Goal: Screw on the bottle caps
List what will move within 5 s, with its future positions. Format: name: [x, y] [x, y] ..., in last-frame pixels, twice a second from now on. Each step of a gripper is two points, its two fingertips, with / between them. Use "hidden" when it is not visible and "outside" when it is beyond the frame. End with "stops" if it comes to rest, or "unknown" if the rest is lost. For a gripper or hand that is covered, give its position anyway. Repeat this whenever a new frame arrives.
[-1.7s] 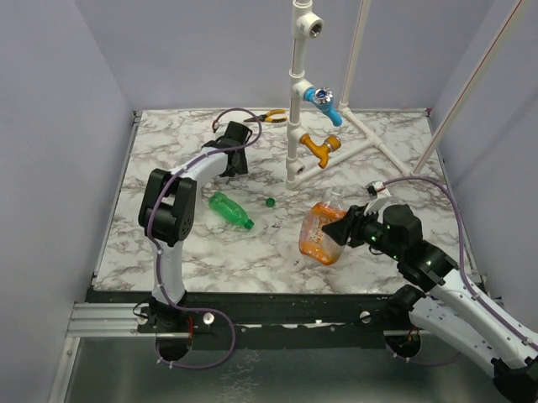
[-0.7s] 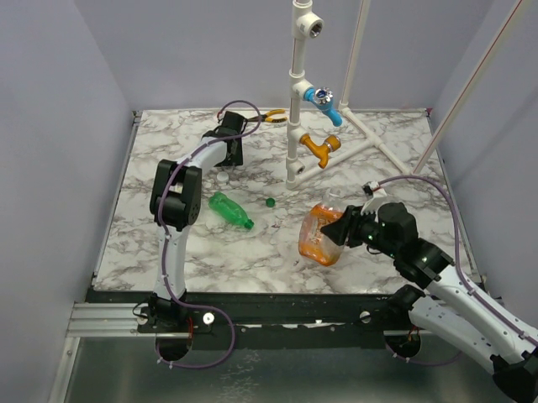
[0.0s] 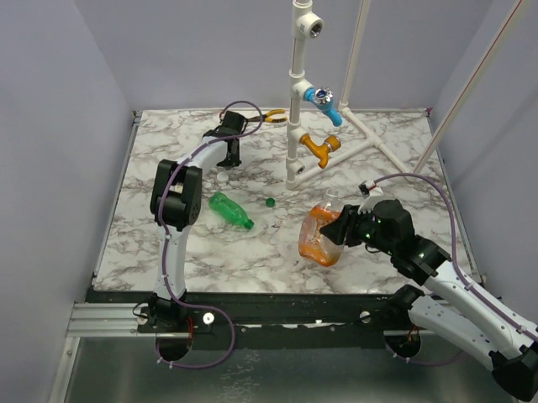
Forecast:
orange-labelled plastic bottle: [322, 231] [321, 229] [321, 229] [320, 229] [322, 230] [324, 230] [336, 222] [342, 221] [338, 227] [316, 230] [300, 227]
white bottle cap: [222, 177] [225, 174] [226, 174] [226, 174] hidden hidden hidden hidden [296, 247] hidden hidden
robot's left gripper: [224, 166]/[230, 166] [225, 158]/[227, 158] [220, 162]/[229, 162] [220, 169]/[232, 169] [222, 173]/[230, 173] [224, 170]/[230, 170] [253, 180]/[260, 181] [287, 235]/[293, 237] [282, 237]/[305, 244] [259, 207]/[278, 211] [281, 215]/[283, 225]
robot's right gripper: [322, 228]/[332, 227] [322, 224]/[331, 222] [321, 226]/[330, 224] [321, 225]/[330, 224] [322, 226]/[331, 224] [324, 226]/[334, 225] [339, 214]/[350, 215] [345, 216]/[356, 218] [345, 219]/[356, 221] [317, 227]/[324, 225] [304, 218]/[308, 213]

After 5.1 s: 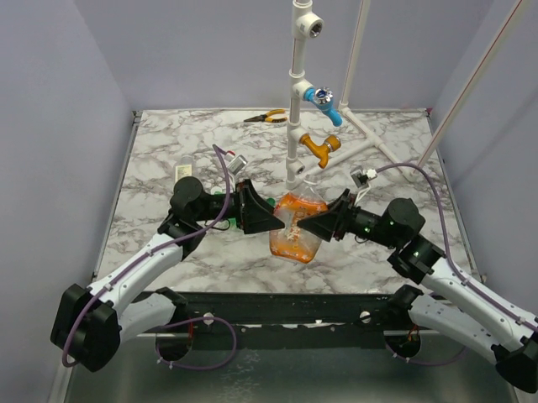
orange-labelled plastic bottle: [298, 226] [288, 225] [285, 234] [279, 240] [280, 240] [275, 231] [264, 219] [246, 215] [235, 213] [236, 214] [239, 216]
robot's left gripper: [283, 215]/[284, 224] [287, 222]/[287, 227] [284, 231]/[284, 236] [277, 234]/[276, 243] [276, 236]/[275, 245] [279, 229]/[277, 246] [265, 218]/[269, 225] [234, 207]/[242, 214] [236, 210]/[243, 218] stops
robot's right gripper: [299, 221]/[303, 215] [290, 218]/[294, 213] [297, 218]/[309, 205] [284, 225]/[295, 210] [282, 227]/[284, 223] [280, 219]/[281, 214] [289, 216]/[307, 211] [303, 259]/[319, 256] [290, 251]/[305, 248] [290, 247]/[301, 245] [290, 249]/[300, 247]

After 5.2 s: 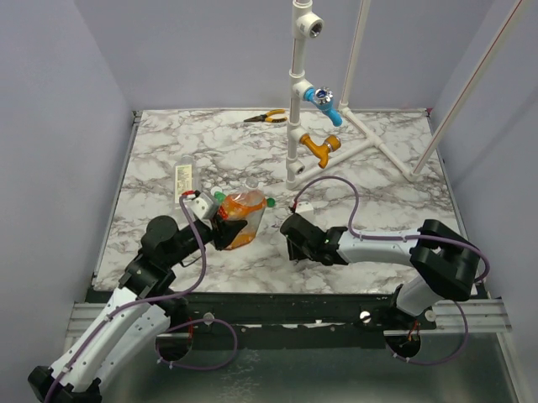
orange-labelled plastic bottle: [240, 217] [257, 228] [267, 236] [257, 231] [251, 230] [250, 230] [252, 228] [254, 224] [258, 219] [268, 218] [264, 217]
white bottle cap: hidden hidden [314, 226] [288, 206] [277, 202] [273, 206] [272, 206] [274, 202] [277, 196] [284, 196] [280, 195]
robot's left gripper: [240, 214]/[247, 221] [253, 223]/[259, 231] [265, 231]/[270, 242] [255, 224]/[261, 234] [249, 222]/[255, 232] [249, 224]/[256, 234] [248, 224]/[255, 234] [251, 221]/[258, 231] [253, 212]/[260, 221] [264, 215]/[272, 224] [256, 213]/[265, 220]
robot's right gripper: [290, 249]/[299, 247] [296, 238]/[301, 237] [315, 230]/[319, 230] [289, 203]/[293, 201] [279, 205]/[283, 203] [277, 210]/[281, 208] [275, 209]/[279, 207] [280, 207]/[285, 206] [278, 195]/[283, 194] [289, 199]/[294, 199] [281, 196]/[286, 197]

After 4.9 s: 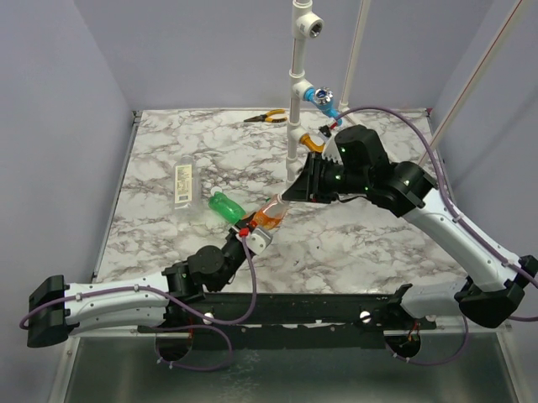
orange-labelled plastic bottle: [266, 218] [259, 214] [262, 214] [275, 217] [289, 218] [295, 219] stops
white bottle cap: [282, 196] [274, 190] [277, 190] [290, 194] [305, 196] [310, 196] [310, 195] [308, 194] hidden hidden hidden
robot's left gripper: [259, 214]/[267, 221] [251, 210]/[261, 217] [255, 211]/[265, 218] [269, 214]/[279, 221] [286, 213]/[295, 221] [292, 214]/[300, 222] stops
robot's right gripper: [284, 198]/[289, 199] [274, 189]/[279, 191] [276, 188]/[281, 190] [290, 192]/[295, 194] [306, 193]/[312, 195] [311, 195]/[317, 197] [309, 193]/[316, 195] [307, 191]/[315, 194] stops

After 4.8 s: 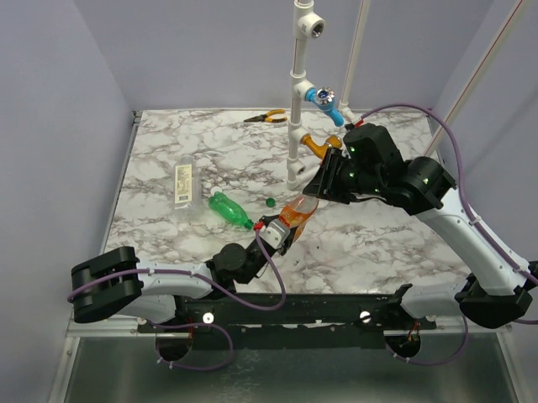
orange-labelled plastic bottle: [295, 217] [294, 218] [293, 215] [294, 216] [294, 218] [294, 219] [294, 221] [294, 221] [296, 219] [303, 213] [308, 206]
robot's left gripper: [293, 211]/[302, 219] [294, 210]/[303, 218] [293, 208]/[302, 216] [294, 210]/[302, 217] [294, 215]/[302, 223] [294, 216]/[302, 224] [294, 216]/[302, 224] [294, 215]/[302, 223] [295, 215]/[303, 224] [301, 206]/[309, 214] [302, 203]/[311, 210]
robot's right gripper: [304, 191]/[315, 195] [299, 195]/[315, 200] [305, 198]/[327, 202] [309, 189]/[327, 186] [306, 187]/[323, 182] [306, 187]/[319, 184] [304, 189]/[316, 185] [305, 190]/[315, 187] [307, 191]/[314, 190] [316, 182]/[324, 183] [320, 179]/[328, 181]

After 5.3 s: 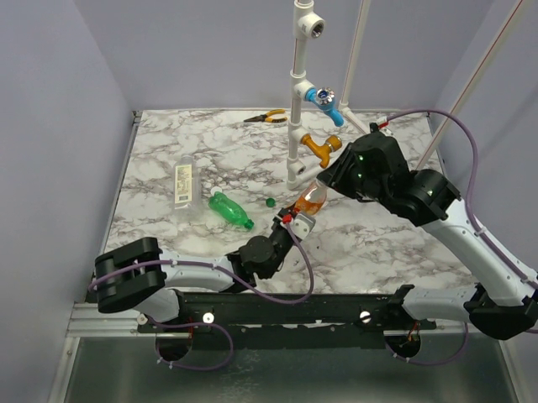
orange-labelled plastic bottle: [308, 204] [306, 201] [305, 201] [306, 203] [308, 204] [308, 207] [306, 212] [301, 222] [299, 232] [299, 242] [300, 244]
white bottle cap: [321, 181] [317, 178] [316, 178] [316, 178] hidden hidden [319, 188] [316, 197] [316, 209] [316, 221] [317, 225]
robot's left gripper: [301, 202]/[310, 208] [296, 200]/[306, 206] [298, 201]/[308, 207] [299, 202]/[309, 208] [301, 205]/[311, 211] [302, 207]/[311, 213] [300, 209]/[309, 216] [297, 216]/[306, 224] [301, 230]/[308, 239] [298, 237]/[305, 247] [299, 238]/[306, 248]
robot's right gripper: [319, 178]/[326, 181] [314, 174]/[321, 178] [314, 174]/[322, 179] [314, 174]/[324, 180] [312, 175]/[326, 183] [310, 175]/[328, 184] [310, 172]/[332, 182] [310, 182]/[334, 185] [316, 209]/[333, 203] [315, 219]/[330, 212] [313, 223]/[327, 217]

